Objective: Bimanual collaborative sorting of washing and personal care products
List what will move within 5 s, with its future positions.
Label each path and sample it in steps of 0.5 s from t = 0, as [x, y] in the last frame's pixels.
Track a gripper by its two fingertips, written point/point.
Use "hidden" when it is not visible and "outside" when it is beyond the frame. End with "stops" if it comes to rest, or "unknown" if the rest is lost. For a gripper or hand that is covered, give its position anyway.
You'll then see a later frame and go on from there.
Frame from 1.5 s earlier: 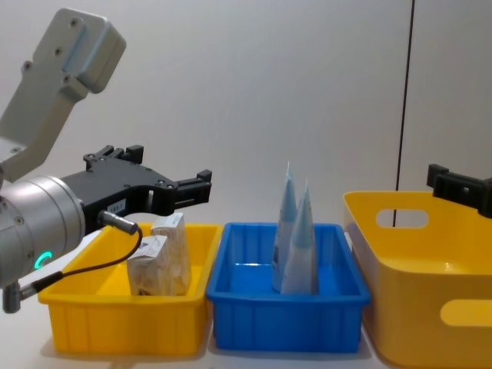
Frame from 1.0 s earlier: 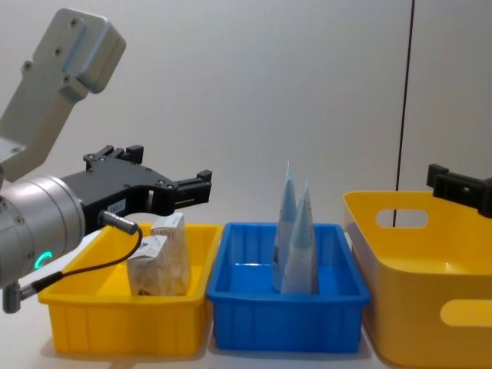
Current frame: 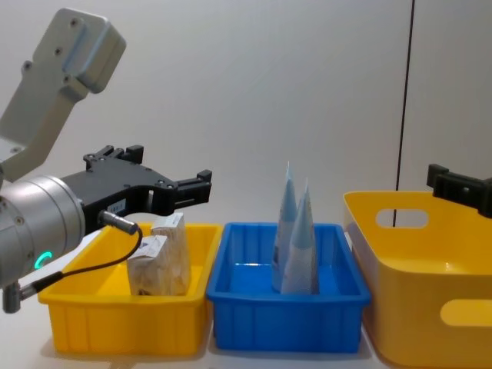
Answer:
left gripper: [204, 183]/[136, 155] [200, 195]/[131, 169] [195, 208]/[127, 183] [191, 220]/[122, 197] [186, 238]/[118, 224] [184, 246]/[119, 238] [182, 248]/[119, 242] [181, 249]/[119, 244] [180, 252]/[119, 248] [177, 258]/[120, 254] [170, 261]/[126, 258]

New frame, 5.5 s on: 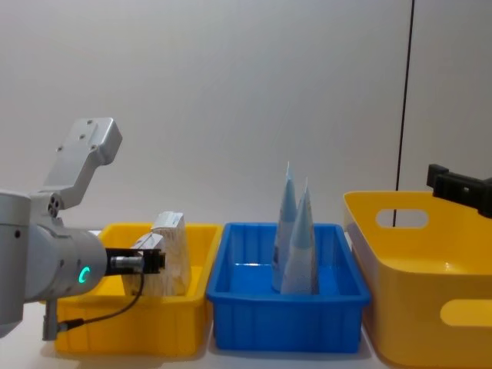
white leaf-patterned box: [146, 275] [154, 253] [173, 205] [195, 176] [224, 171] [258, 173] [304, 188] [341, 199] [361, 206] [366, 208] [368, 208]
left gripper: [161, 261]/[135, 258] [165, 241]/[140, 237] [179, 186]/[156, 180] [199, 156]/[178, 146] [226, 148]/[203, 135] [256, 146]/[233, 129] [298, 155]/[275, 131] [331, 161]/[308, 132] [349, 163]/[326, 133] [354, 165]/[331, 134] [355, 165]/[332, 134]
right gripper: [434, 176]/[490, 168] [434, 176]/[490, 168] [434, 176]/[490, 168] [434, 176]/[490, 168] [434, 176]/[490, 168] [434, 176]/[490, 168] [434, 176]/[490, 168] [434, 176]/[490, 168] [433, 177]/[490, 168] [425, 182]/[490, 169] [426, 197]/[482, 177]

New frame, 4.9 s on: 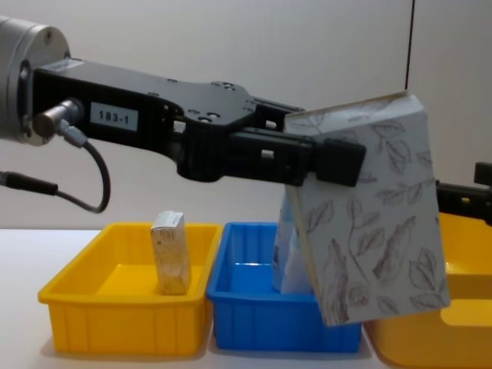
white leaf-patterned box: [367, 208] [368, 208] [368, 208] [368, 208] [368, 208] [368, 208] [368, 208] [368, 208] [361, 202] [361, 201] [370, 198]
left gripper: [355, 165]/[332, 134] [355, 165]/[332, 134] [355, 165]/[332, 134] [355, 165]/[332, 134] [355, 165]/[332, 134] [355, 165]/[332, 134] [355, 165]/[332, 134] [355, 165]/[332, 134] [352, 159]/[331, 129] [355, 161]/[333, 128] [361, 177]/[338, 125]
right gripper: [421, 192]/[480, 174] [446, 216]/[486, 191] outside outside outside [441, 212]/[437, 168] [409, 219]/[415, 170] [371, 220]/[389, 174] [355, 214]/[368, 180] [353, 212]/[364, 182] [362, 208]/[373, 180]

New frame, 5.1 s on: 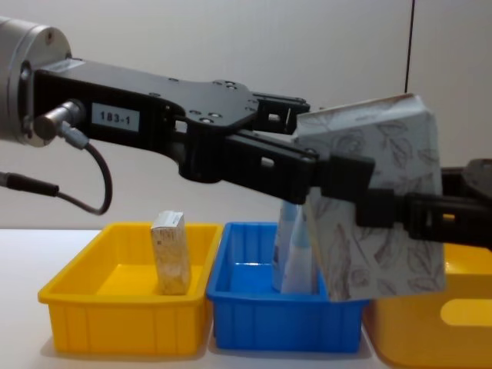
white leaf-patterned box: [372, 198] [411, 209] [437, 180] [454, 129] [465, 101] [475, 104] [463, 133] [444, 146] [438, 225] [434, 280] [437, 281]
left gripper: [362, 181]/[339, 125] [343, 165]/[318, 122] [316, 129]/[281, 102] [310, 121]/[261, 105] [314, 135]/[265, 123] [315, 141]/[268, 127] stops
right gripper: [364, 208]/[375, 180] [401, 216]/[411, 190] [423, 185]/[432, 168] [434, 132]/[446, 123] [450, 99]/[467, 95] [463, 101]/[484, 98] [448, 134]/[476, 131] [432, 148]/[462, 144] [422, 149]/[464, 143] [411, 152]/[470, 141] [400, 154]/[467, 143]

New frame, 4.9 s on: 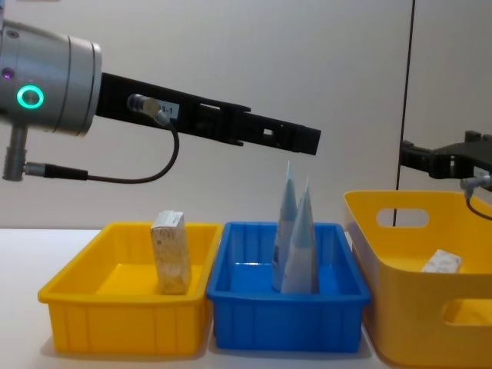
white and light blue tube: [300, 256] [300, 256] [300, 256] [300, 256] [300, 256] [300, 256] [300, 256] [303, 255] [309, 253] [315, 252] [320, 223]
right gripper: [405, 153]/[473, 141] [378, 158]/[442, 147] [329, 168]/[389, 161] [284, 177]/[345, 172] [287, 176]/[353, 167] [281, 184]/[349, 172] [278, 203]/[343, 190] [284, 215]/[337, 204] [294, 219]/[326, 212] [303, 223]/[319, 218] [311, 190]/[327, 186]

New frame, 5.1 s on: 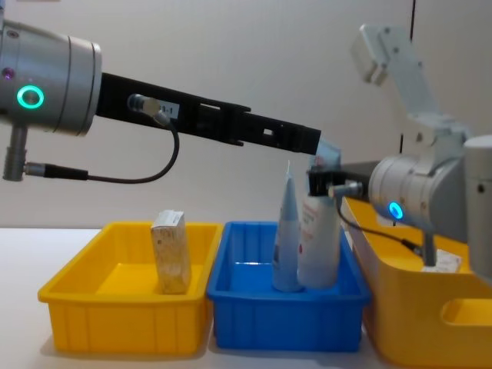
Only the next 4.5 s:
white leaf-patterned box: [437, 281] [437, 281] [437, 281] [438, 283] [443, 292] [448, 300] [452, 307] stops
white and light blue tube: [321, 216] [347, 133] [381, 118] [412, 117] [430, 175] [448, 233] [463, 280] stops
right gripper: [313, 182]/[329, 178] [350, 102]/[366, 100] [384, 87]/[400, 85] [410, 78]/[428, 76] [402, 94]/[433, 88] [395, 110]/[437, 101] [388, 123]/[441, 111] [384, 127]/[442, 113] [392, 141]/[443, 126] [400, 155]/[445, 139]

